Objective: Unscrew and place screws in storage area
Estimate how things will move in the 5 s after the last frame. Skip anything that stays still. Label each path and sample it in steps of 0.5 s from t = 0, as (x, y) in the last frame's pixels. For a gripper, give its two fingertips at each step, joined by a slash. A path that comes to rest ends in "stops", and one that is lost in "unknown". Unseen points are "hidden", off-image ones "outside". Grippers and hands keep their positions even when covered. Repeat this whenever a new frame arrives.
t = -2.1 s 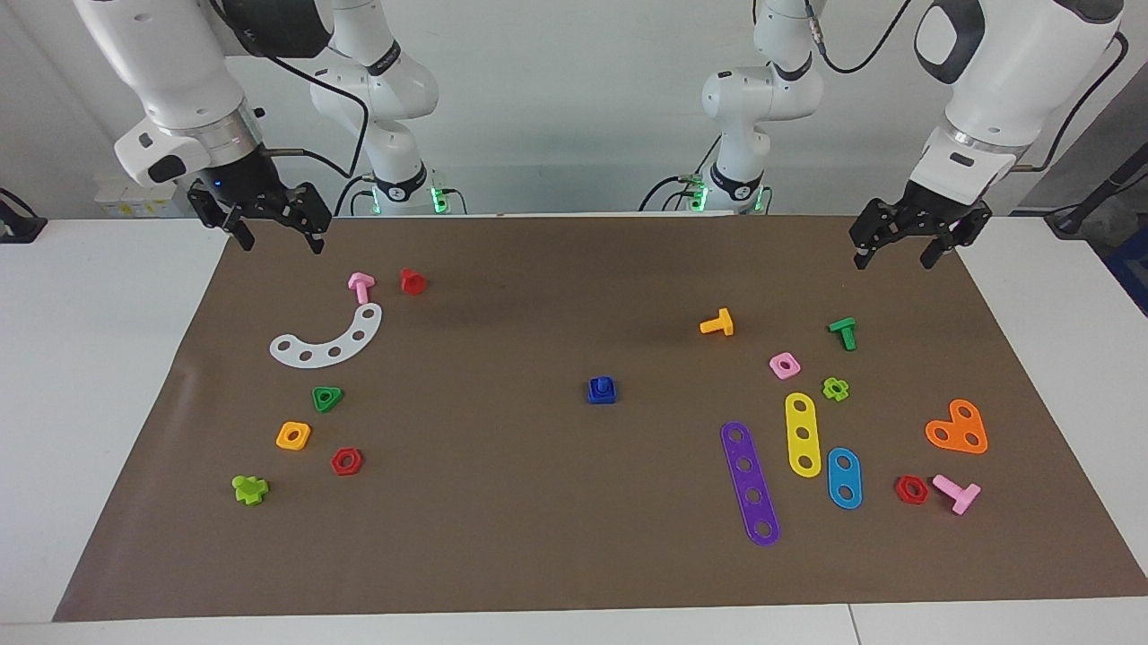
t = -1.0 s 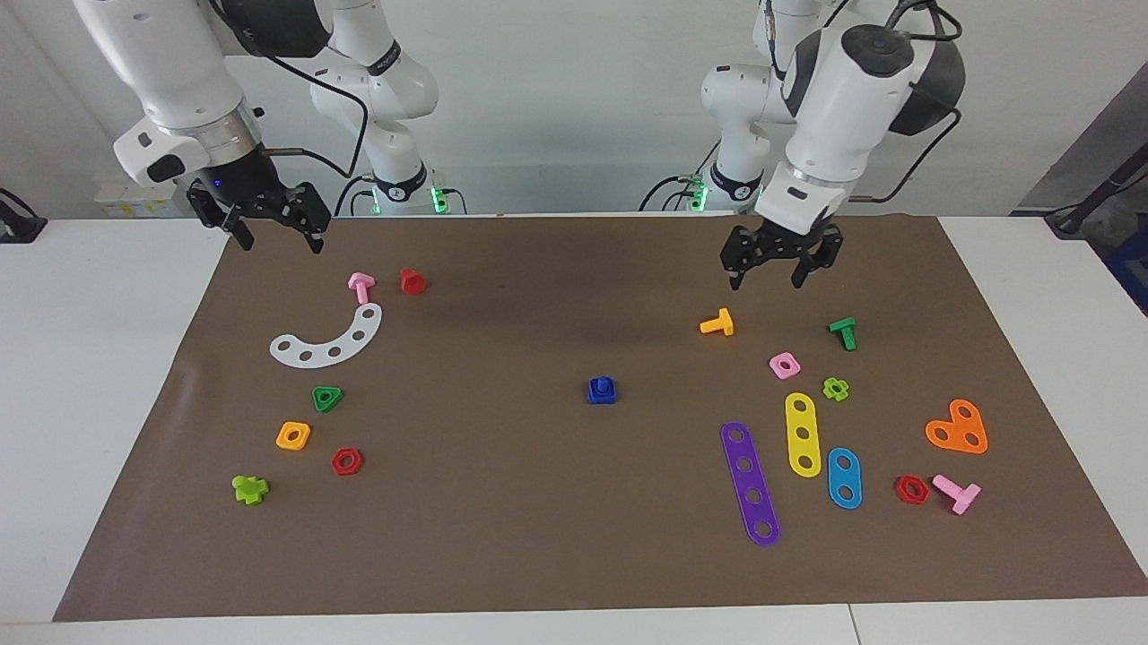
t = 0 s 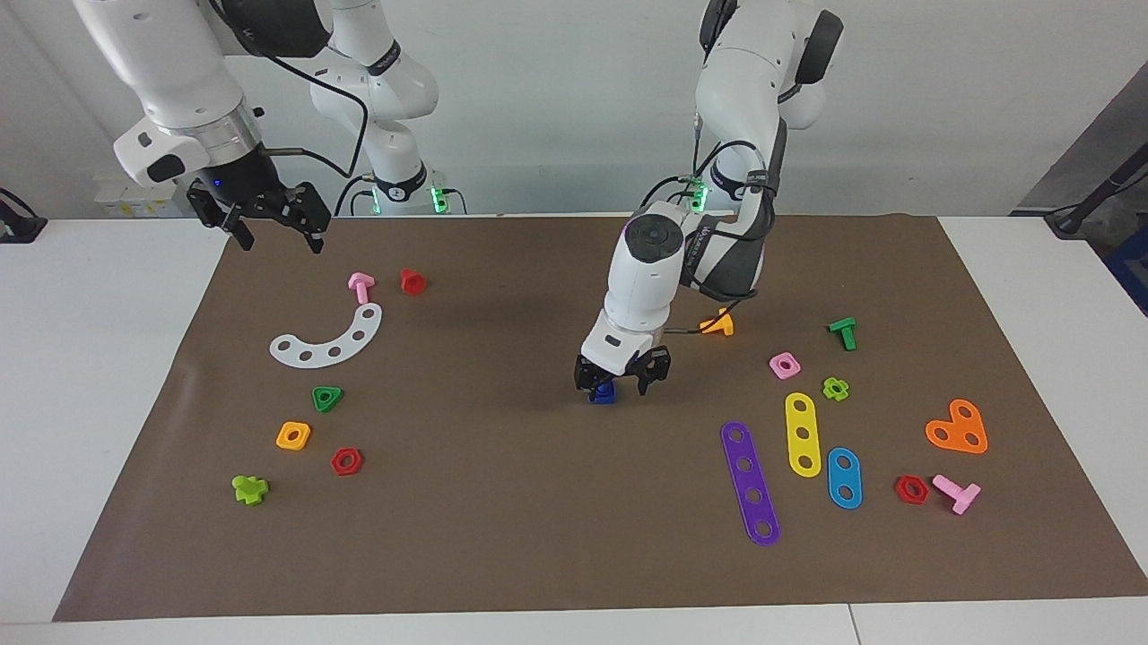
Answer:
blue square nut: (601, 387) (601, 387) (602, 386) (604, 385) (606, 383) (608, 380) (623, 376) (676, 390) (707, 391) (734, 392) (733, 392)
robot's left gripper: (591, 395)/(637, 390) (586, 394)/(626, 391) (583, 389)/(619, 388) (587, 390)/(617, 389) (591, 390)/(614, 389) (592, 387)/(616, 386) (609, 377)/(635, 375) (698, 392)/(724, 393) (719, 384)/(743, 388) (731, 378)/(775, 387) (783, 342)/(840, 349)
robot's right gripper: (252, 246)/(317, 249) (252, 246)/(317, 249) (252, 246)/(317, 249) (252, 246)/(317, 249) (252, 246)/(317, 249) (248, 245)/(313, 249) (247, 245)/(311, 249) (317, 260)/(381, 261) (485, 315)/(543, 318) (547, 356)/(602, 355) (588, 385)/(639, 379)

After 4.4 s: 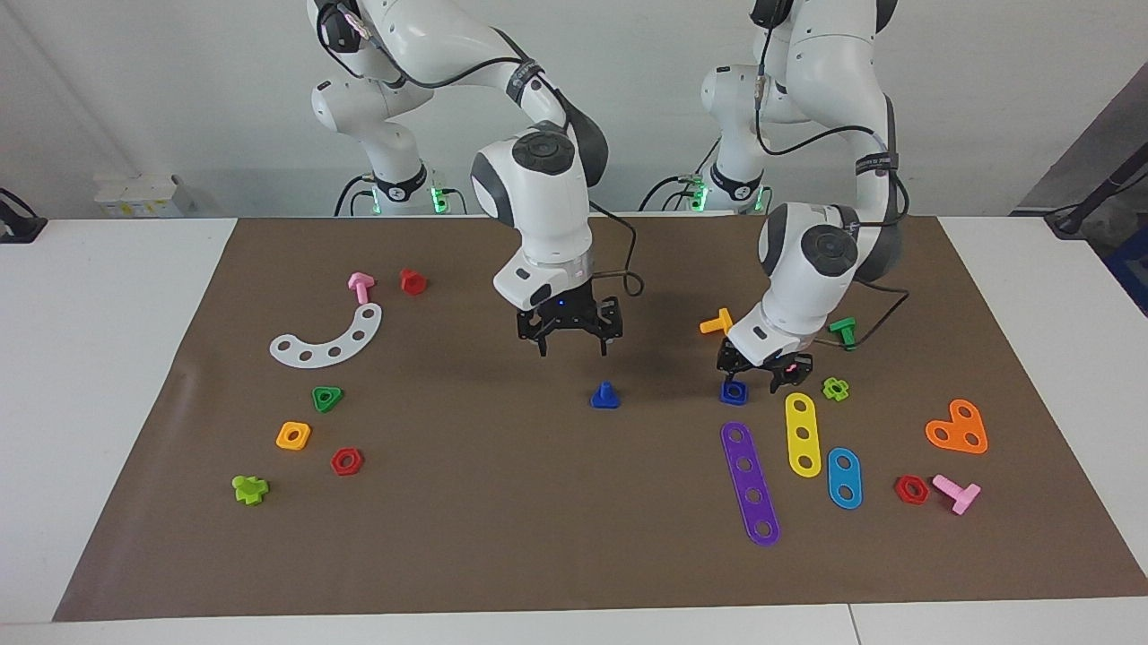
blue triangular-head screw: (605, 396) (605, 396) (605, 396) (605, 396) (606, 396) (584, 383) (446, 363) (375, 374) (375, 389) stops
robot's left gripper: (728, 379)/(767, 387) (774, 349)/(830, 357) (854, 285)/(914, 291) (861, 256)/(919, 255) (854, 244)/(911, 242) stops
robot's right gripper: (545, 354)/(600, 353) (585, 382)/(636, 377) (589, 393)/(629, 389) (593, 396)/(615, 394) (599, 396)/(609, 395) (574, 381)/(585, 381) (440, 358)/(451, 358) (369, 372)/(380, 371) (370, 391)/(381, 390) (363, 392)/(382, 391) (332, 379)/(384, 379)

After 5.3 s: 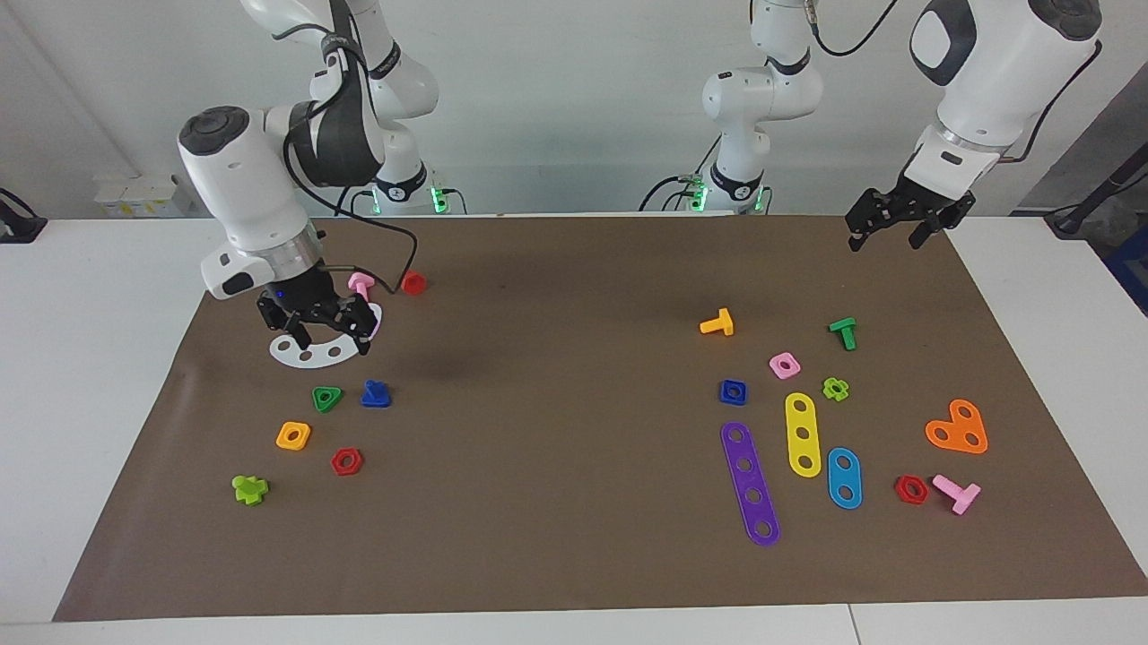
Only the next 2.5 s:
robot's right gripper: (309, 345)/(364, 349) (277, 266)/(336, 272) (261, 244)/(323, 249) stops

